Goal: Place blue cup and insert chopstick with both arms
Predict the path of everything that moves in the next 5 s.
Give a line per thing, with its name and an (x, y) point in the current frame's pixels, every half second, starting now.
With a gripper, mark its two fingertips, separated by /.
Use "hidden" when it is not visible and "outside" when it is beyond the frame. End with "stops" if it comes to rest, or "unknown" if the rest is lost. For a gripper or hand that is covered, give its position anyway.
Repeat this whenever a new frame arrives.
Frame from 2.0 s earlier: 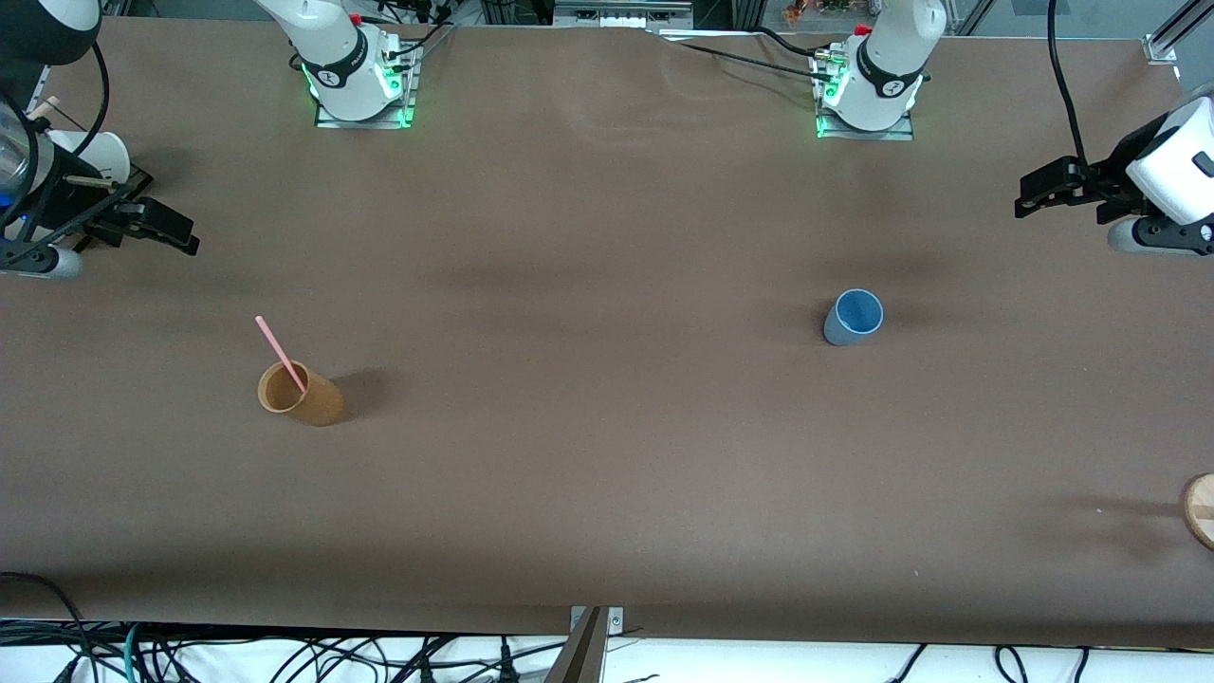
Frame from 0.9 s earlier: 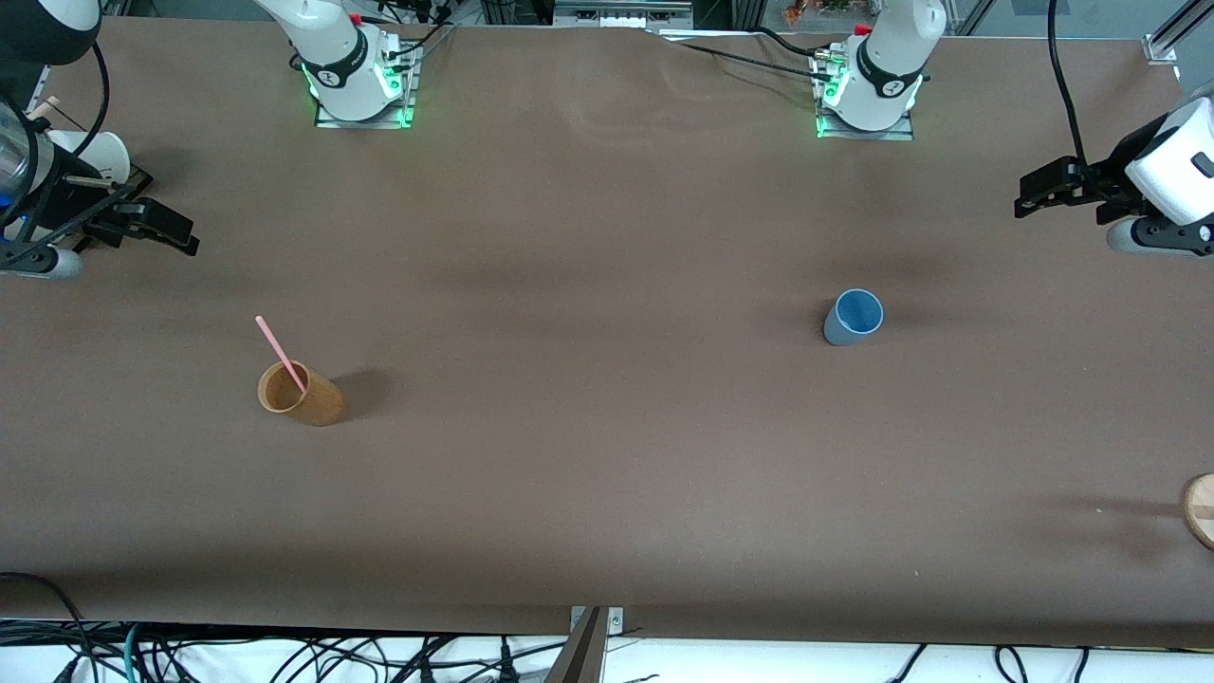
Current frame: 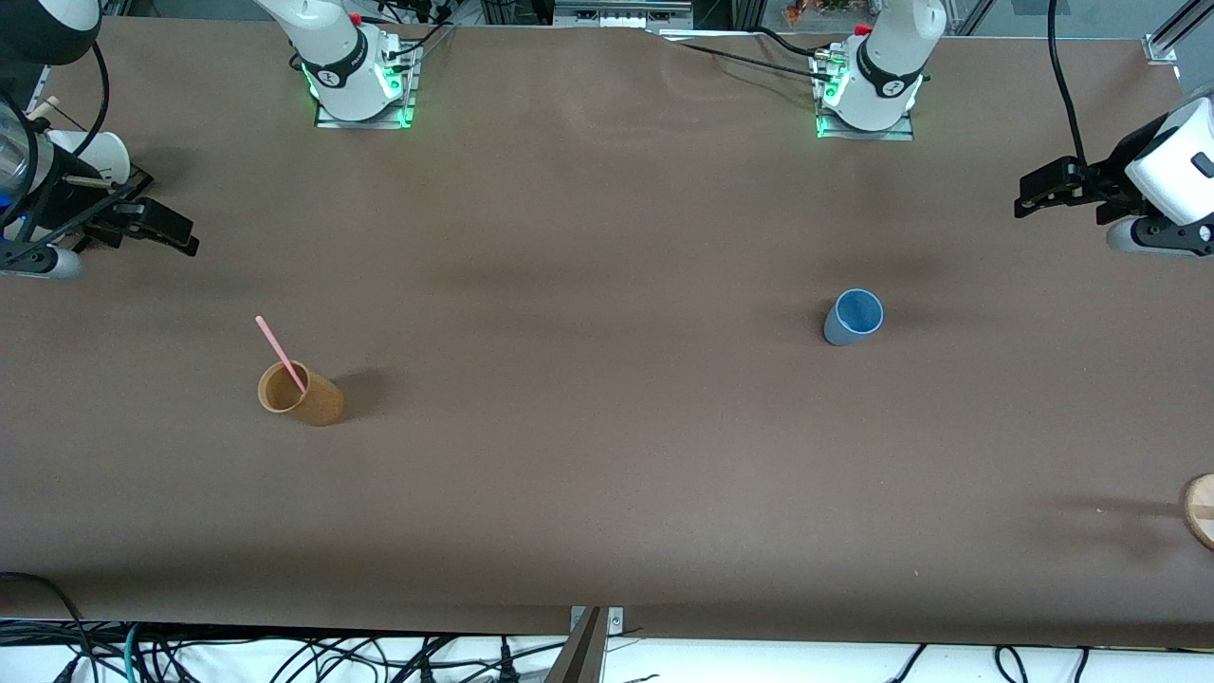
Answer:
robot's left gripper: (1019, 209)/(1095, 216) (1019, 210)/(1095, 216) (1013, 217)/(1087, 223) (945, 279)/(1010, 289) (911, 341)/(969, 348) (884, 336)/(938, 343) (872, 319)/(923, 326) (861, 312)/(911, 318) (853, 309)/(891, 313) (864, 312)/(876, 313) (870, 314)/(873, 315)

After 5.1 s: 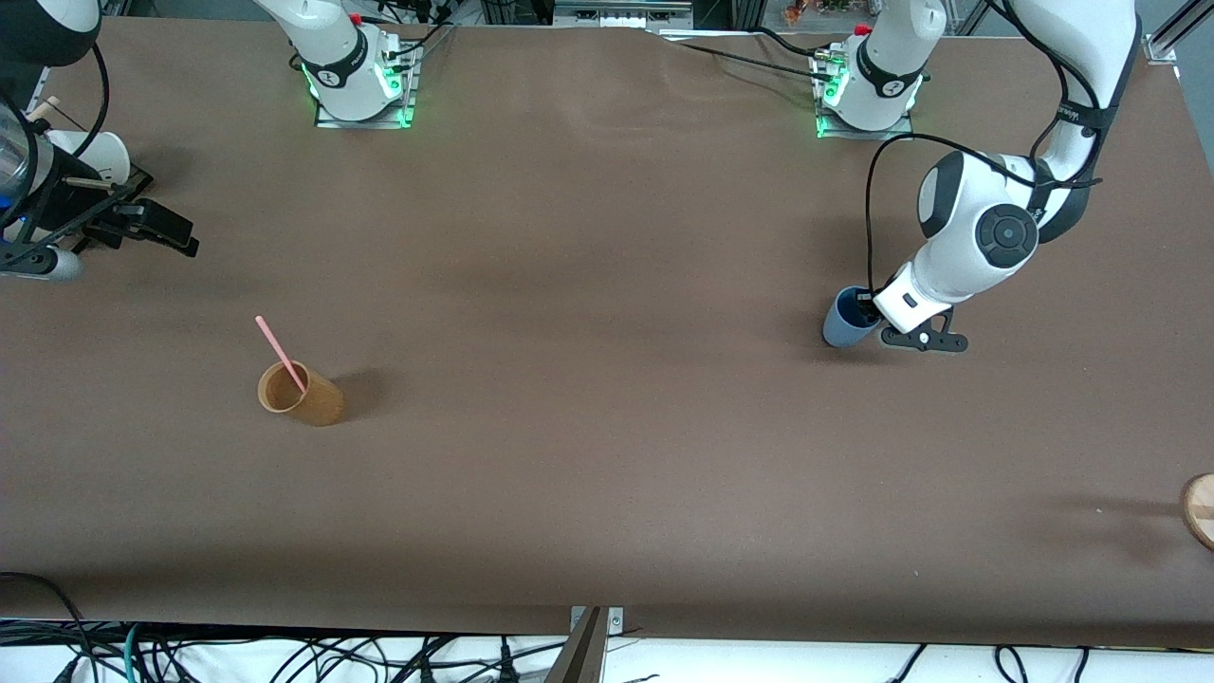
blue cup: (852, 317) (859, 325) (811, 330) (698, 331) (619, 336) (588, 332) hidden hidden hidden hidden (586, 332)
robot's left gripper: (871, 316)/(874, 317) (892, 329)/(896, 329) (834, 330)/(838, 330) (719, 328)/(723, 328) (640, 331)/(644, 331) (608, 322)/(611, 322) (603, 322)/(606, 322) (601, 326)/(606, 325) (582, 329)/(620, 324) (578, 338)/(633, 331) (617, 316)/(680, 303)
robot's right gripper: (123, 242)/(192, 250) (123, 242)/(192, 250) (123, 242)/(192, 250) (123, 242)/(192, 250) (123, 242)/(192, 250) (123, 243)/(193, 251) (125, 244)/(195, 252) (126, 244)/(195, 252) (153, 255)/(223, 260) (200, 291)/(270, 284) (225, 317)/(289, 309)

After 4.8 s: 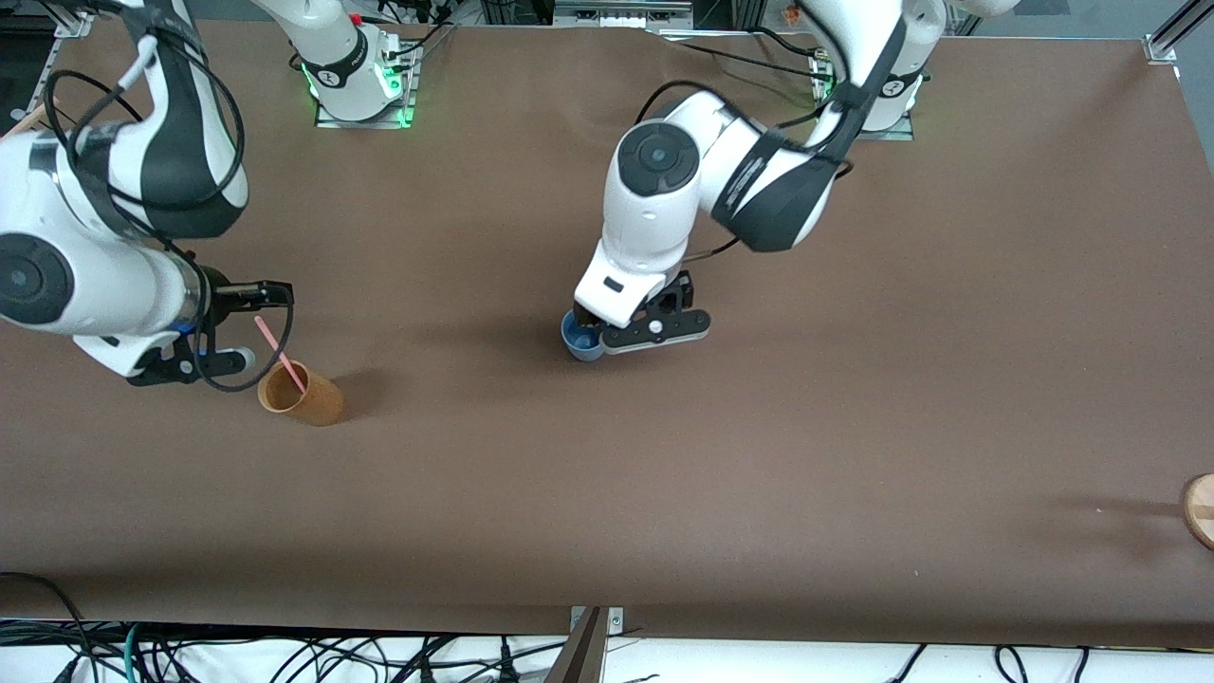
pink chopstick: (288, 364) (288, 364) (288, 364) (288, 364) (288, 364) (288, 364) (283, 364) (273, 362) (269, 345) (313, 331) (418, 322)
robot's left gripper: (599, 326)/(659, 316) (672, 315)/(740, 301) (852, 308)/(929, 306) (1004, 284)/(1084, 282) (1057, 255)/(1138, 253) (1053, 235)/(1132, 239) (1047, 237)/(1125, 241) stops
robot's right gripper: (216, 307)/(282, 300) (232, 325)/(294, 316) (222, 333)/(283, 326) (236, 323)/(288, 317) (264, 324)/(281, 322) (269, 324)/(274, 324) (260, 321)/(266, 320) (243, 307)/(249, 306) (237, 284)/(243, 283) (280, 275)/(287, 274) (383, 267)/(389, 266)

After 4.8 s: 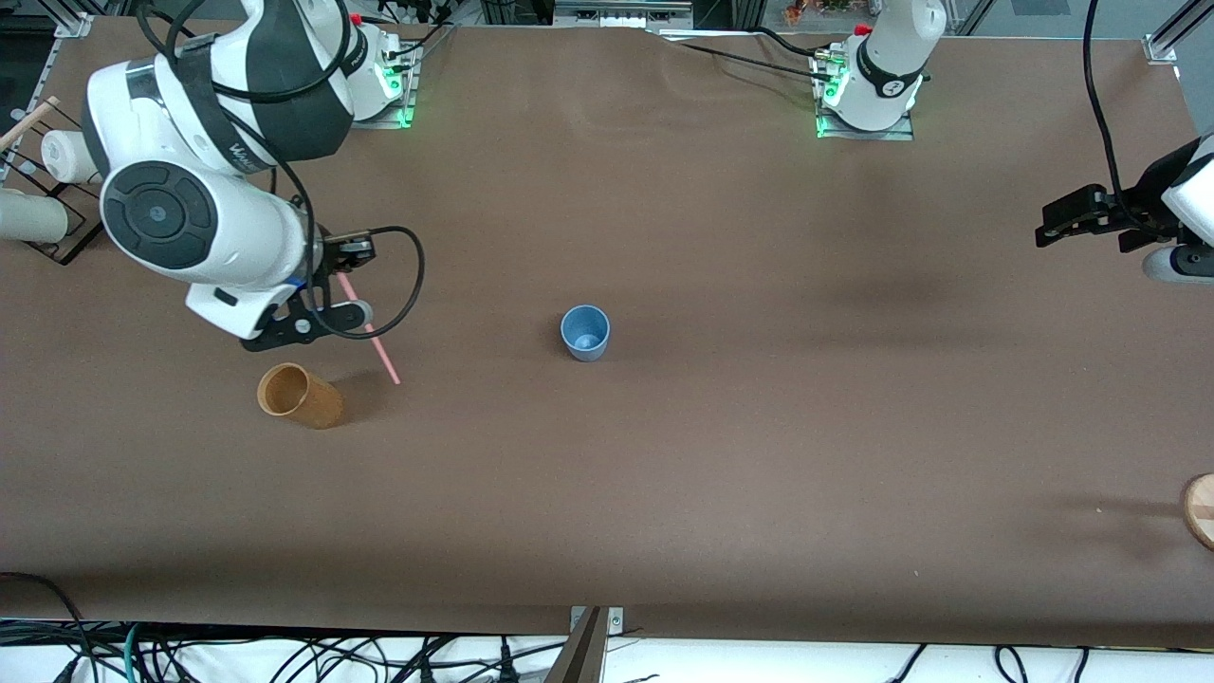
pink chopstick: (366, 324) (474, 319) (534, 312) (559, 305) (575, 300) stops
robot's right gripper: (340, 266)/(346, 265) (461, 263)/(467, 262) (519, 249)/(525, 248) (549, 237)/(554, 236) (554, 237)/(560, 236) (553, 244)/(559, 243) (558, 257)/(563, 257) (557, 274)/(592, 272) (534, 284)/(593, 282) (432, 325)/(494, 325) (349, 351)/(414, 354)

